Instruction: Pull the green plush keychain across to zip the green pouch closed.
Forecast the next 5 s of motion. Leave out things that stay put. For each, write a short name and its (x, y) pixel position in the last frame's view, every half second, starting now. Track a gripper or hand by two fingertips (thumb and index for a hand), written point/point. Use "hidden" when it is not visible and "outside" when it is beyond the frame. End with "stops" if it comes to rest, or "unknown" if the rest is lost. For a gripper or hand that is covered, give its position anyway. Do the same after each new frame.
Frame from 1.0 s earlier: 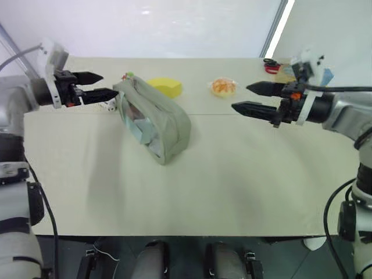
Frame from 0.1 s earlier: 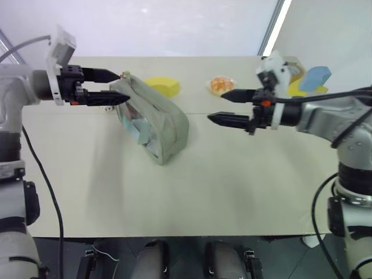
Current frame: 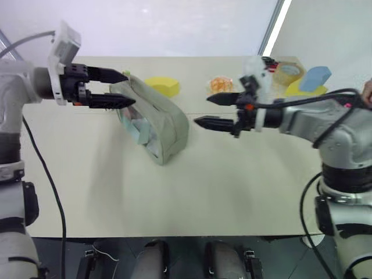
green zip pouch: (152, 119) (153, 119) (170, 117) (187, 116) (183, 116) (185, 117) (180, 112) (177, 119) (177, 121) (176, 124) (176, 125)
green plush keychain: (126, 76) (127, 76) (139, 77) (145, 87) (141, 88) (144, 87) (141, 82) (126, 102) (126, 102) (124, 103) (127, 109)
left gripper: (128, 78)/(136, 101) (131, 87)/(138, 112) (131, 90)/(139, 113) (133, 88)/(141, 111) (128, 90)/(137, 113) (132, 91)/(141, 115) (130, 90)/(139, 114) (126, 90)/(135, 114) (127, 89)/(137, 113) (127, 88)/(137, 112) (117, 80)/(129, 103)
right gripper: (206, 99)/(194, 120) (184, 112)/(171, 132) (209, 110)/(205, 115) (230, 96)/(225, 113) (205, 66)/(196, 85) (188, 98)/(181, 116) (183, 98)/(179, 104) (182, 111)/(179, 117) (181, 114)/(178, 121) (181, 110)/(178, 117) (191, 92)/(187, 114)
human hand: (369, 102)/(367, 107) (369, 106)/(366, 112) (370, 109)/(368, 115) (370, 108)/(366, 113) (365, 103)/(361, 109) (348, 105)/(344, 108) (334, 95)/(330, 99) (340, 109)/(336, 112) (370, 123)/(369, 128) (366, 128)/(369, 138) (348, 115)/(343, 119)

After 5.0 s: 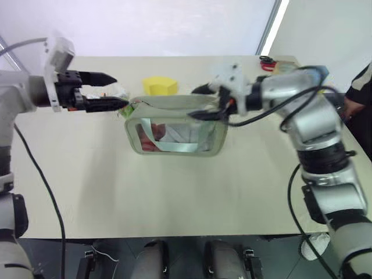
green plush keychain: (127, 109) (128, 107) (128, 108) (128, 105) (136, 94) (163, 100) (162, 99) (160, 99) (161, 99) (162, 98) (200, 98)
left gripper: (117, 80)/(129, 103) (100, 88)/(113, 106) (115, 102)/(126, 117) (123, 99)/(128, 108) (130, 87)/(132, 91) (155, 87)/(162, 100) (143, 93)/(151, 108) (135, 109)/(141, 117) stops
right gripper: (191, 92)/(187, 114) (207, 113)/(203, 131) (207, 120)/(202, 127) (206, 120)/(201, 127) (206, 119)/(201, 126) (203, 118)/(198, 124) (201, 117)/(196, 125) (199, 115)/(193, 126) (173, 100)/(168, 118) (165, 96)/(161, 112) (206, 98)/(202, 105)
human hand: (348, 115)/(343, 119) (353, 108)/(348, 110) outside (364, 118)/(359, 122) (346, 110)/(340, 114) (363, 120)/(357, 126) (359, 118)/(353, 123) (349, 112)/(342, 116) (361, 122)/(356, 127) (361, 122)/(356, 127) (353, 115)/(345, 119)

